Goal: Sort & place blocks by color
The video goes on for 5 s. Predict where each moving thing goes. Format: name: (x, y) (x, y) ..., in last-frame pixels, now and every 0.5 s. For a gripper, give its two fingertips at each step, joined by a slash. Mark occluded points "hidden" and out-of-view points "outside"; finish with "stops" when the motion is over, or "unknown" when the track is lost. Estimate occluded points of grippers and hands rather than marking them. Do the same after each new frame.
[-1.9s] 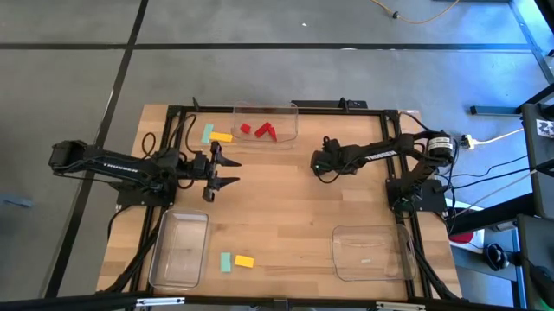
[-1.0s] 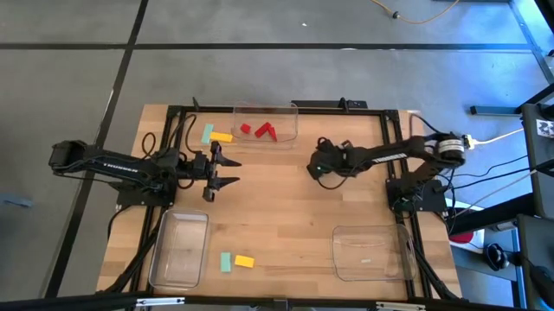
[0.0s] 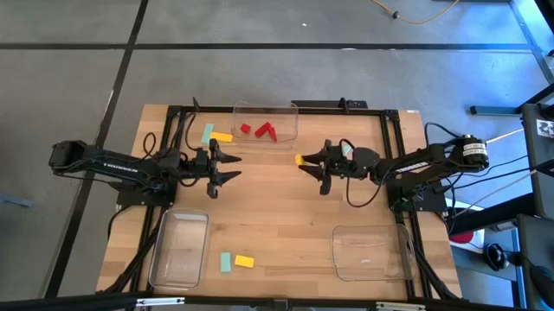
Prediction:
short yellow block: (300, 161) (297, 175) (296, 197) (333, 251) (345, 251) (345, 252) (345, 252) (344, 251) (344, 250) (344, 250) hidden
robot's right gripper: (299, 166)/(299, 159) (299, 166)/(299, 159) (294, 205)/(292, 198) (332, 256)/(332, 248) (343, 259)/(346, 250) (343, 259)/(345, 250) (341, 261)/(343, 252) (346, 255)/(349, 247) (347, 253)/(351, 242) (347, 257)/(350, 246) (319, 212)/(321, 200)

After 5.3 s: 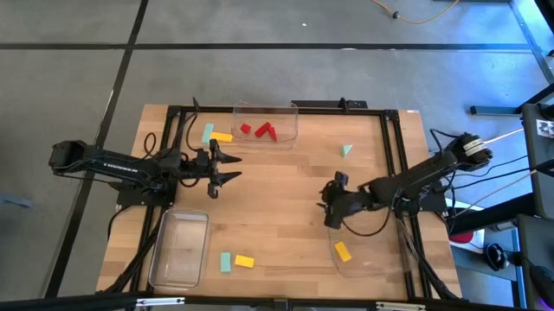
long red block: (262, 130) (262, 130) (262, 130) (262, 130) (262, 130) (262, 130) (262, 130) (255, 133) (247, 134) (242, 134) (242, 134)
red wedge block: (273, 134) (273, 134) (273, 134) (273, 134) (273, 134) (273, 134) (273, 134) (262, 136) (251, 139) (246, 140) (246, 140)
robot's left gripper: (242, 160)/(242, 172) (242, 160)/(242, 172) (242, 161)/(242, 173) (239, 149)/(243, 159) (209, 126)/(213, 135) (214, 130)/(214, 140) (218, 130)/(218, 135) (216, 135)/(216, 135) (216, 135)/(216, 135) (221, 131)/(221, 131) (219, 122)/(219, 122)
robot's right gripper: (317, 204)/(319, 193) (298, 195)/(298, 183) (295, 164)/(296, 152) stops

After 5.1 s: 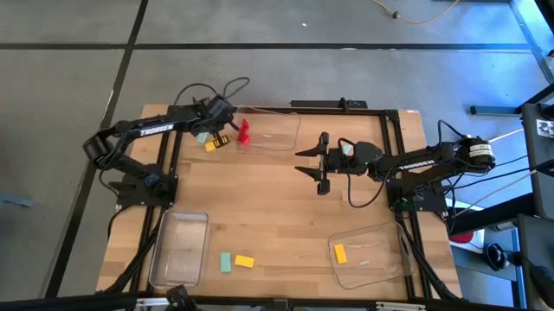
long yellow block: (216, 143) (216, 143) (217, 143) (218, 143) (219, 145) (223, 159) (228, 173) (231, 184) stops
robot's left gripper: (219, 123)/(219, 123) (218, 141)/(218, 141) (211, 145)/(211, 145) (210, 144)/(210, 144) (211, 143)/(211, 143) (202, 159)/(202, 159) (219, 178)/(219, 178) (228, 181)/(228, 181) (226, 177)/(228, 181) (232, 177)/(232, 189) (231, 179)/(231, 191)

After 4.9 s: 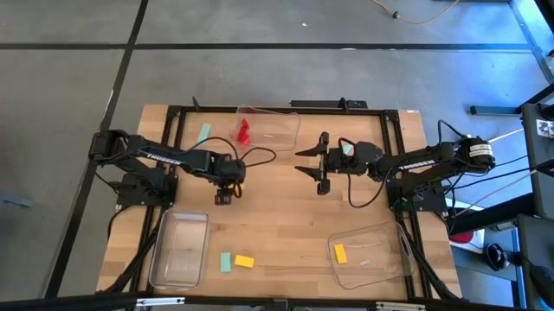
long yellow block: (234, 185) (234, 185) (238, 174) (241, 172) (244, 171) (247, 169) (243, 179) (227, 223) hidden hidden hidden
robot's left gripper: (232, 178)/(232, 190) (229, 180)/(230, 192) (233, 173)/(233, 178) (249, 168)/(250, 175) (247, 168)/(248, 175) (247, 169)/(248, 175) (247, 169)/(248, 176) (215, 228)/(213, 235) (181, 245)/(179, 252) (179, 237)/(177, 249) (200, 222)/(201, 241)
robot's right gripper: (295, 167)/(295, 154) (295, 166)/(295, 154) (295, 167)/(295, 154) (295, 167)/(295, 154) (295, 168)/(295, 156) (296, 178)/(294, 165) stops

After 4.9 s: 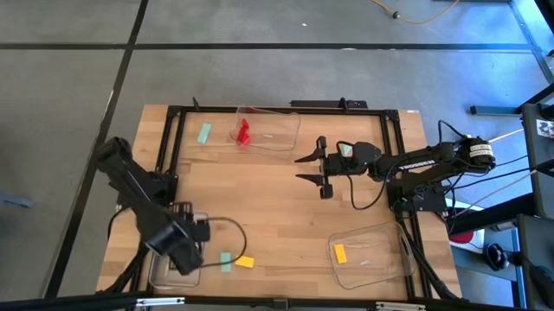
yellow arch block: (244, 261) (244, 261) hidden hidden hidden hidden hidden (255, 181) (253, 181) (252, 177) (252, 176)
robot's left gripper: (189, 227)/(188, 246) (239, 231)/(234, 249) (248, 247)/(243, 264) (247, 250)/(244, 267) (245, 250)/(244, 267) (244, 249)/(244, 256) (244, 182)/(247, 190) (262, 172)/(262, 179) (254, 178)/(254, 185) stops
robot's right gripper: (296, 175)/(294, 162) (296, 176)/(294, 163) (296, 177)/(294, 164) (296, 179)/(294, 166) (296, 180)/(294, 167) (296, 180)/(294, 167) (296, 183)/(294, 170) (297, 187)/(294, 174) stops

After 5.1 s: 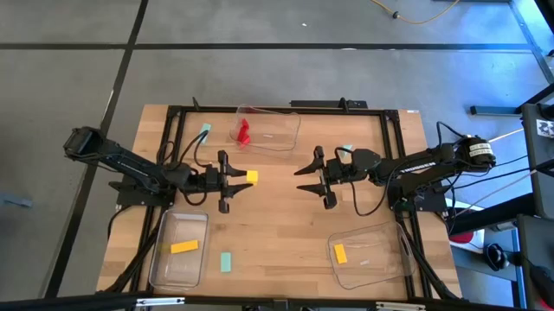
yellow arch block: (252, 176) (252, 176) (253, 182) (224, 223) hidden hidden hidden (180, 265) stops
robot's left gripper: (252, 175)/(253, 182) (252, 175)/(253, 183) (252, 177)/(252, 184) (224, 220)/(221, 227) (184, 245)/(184, 252) (179, 250)/(179, 258) (178, 245)/(179, 261) (220, 194)/(220, 212) (248, 184)/(246, 200) stops
robot's right gripper: (297, 187)/(294, 174) (297, 187)/(294, 174) (297, 187)/(294, 175) (296, 188)/(294, 176) (296, 188)/(294, 176) (296, 188)/(294, 176) (296, 188)/(294, 176) (296, 188)/(294, 176) (296, 189)/(294, 177) (296, 189)/(294, 177) (307, 220)/(304, 210)

